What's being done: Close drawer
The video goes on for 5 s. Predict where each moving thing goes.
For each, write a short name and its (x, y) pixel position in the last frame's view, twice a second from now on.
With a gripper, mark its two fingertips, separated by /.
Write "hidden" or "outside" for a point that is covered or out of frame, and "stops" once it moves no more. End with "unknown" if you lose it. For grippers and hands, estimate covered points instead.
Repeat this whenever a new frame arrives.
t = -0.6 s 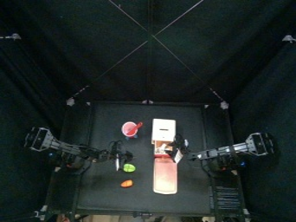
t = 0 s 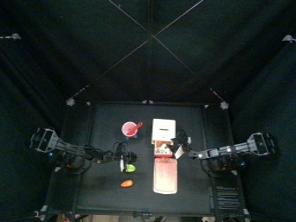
red-fronted wooden drawer: (163, 148) (163, 148) (163, 148) (163, 148) (163, 148) (163, 148) (163, 147) (163, 143) (163, 139) (163, 136) (163, 136)
robot's left gripper: (138, 155)/(139, 160) (149, 147)/(150, 153) (159, 132)/(161, 136) (164, 128)/(166, 130) stops
robot's right gripper: (166, 146)/(172, 139) (166, 149)/(171, 142) (169, 159)/(172, 151) (171, 158)/(172, 156) (171, 161)/(171, 160) (168, 162)/(168, 161) (167, 158)/(167, 158) (168, 151)/(168, 150) (166, 146)/(167, 146) (164, 143)/(164, 142) (162, 143)/(162, 143)

